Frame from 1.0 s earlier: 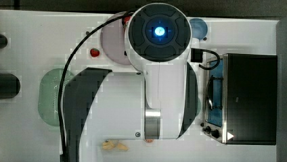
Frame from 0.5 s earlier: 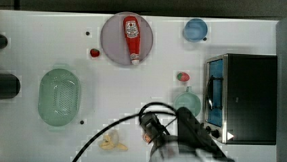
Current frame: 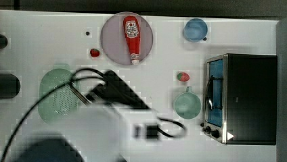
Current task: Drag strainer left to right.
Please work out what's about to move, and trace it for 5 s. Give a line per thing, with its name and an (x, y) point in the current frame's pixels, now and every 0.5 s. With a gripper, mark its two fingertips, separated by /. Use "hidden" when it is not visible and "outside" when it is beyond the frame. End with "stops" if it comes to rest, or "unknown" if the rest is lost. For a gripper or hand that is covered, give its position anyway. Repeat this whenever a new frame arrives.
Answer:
green oval strainer: (59, 97) (59, 97) (60, 97) (61, 97) (69, 99) (73, 99) (86, 95) (102, 92) (127, 89) (142, 90) (152, 92)
gripper: (134, 120)/(110, 95) (82, 118)/(68, 97) (55, 118)/(47, 97) (67, 117)/(64, 98) (85, 109)/(86, 92) (84, 106)/(85, 88) (96, 110)/(97, 92) (117, 104)/(118, 86) (139, 102)/(140, 85) (155, 105)/(156, 87) (165, 105)/(164, 88)

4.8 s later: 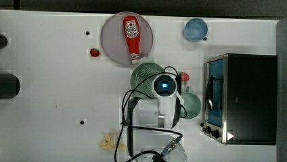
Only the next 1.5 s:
gripper: (163, 103)/(163, 85) (165, 109)/(160, 92) (168, 93)/(154, 73) (170, 117)/(151, 90)

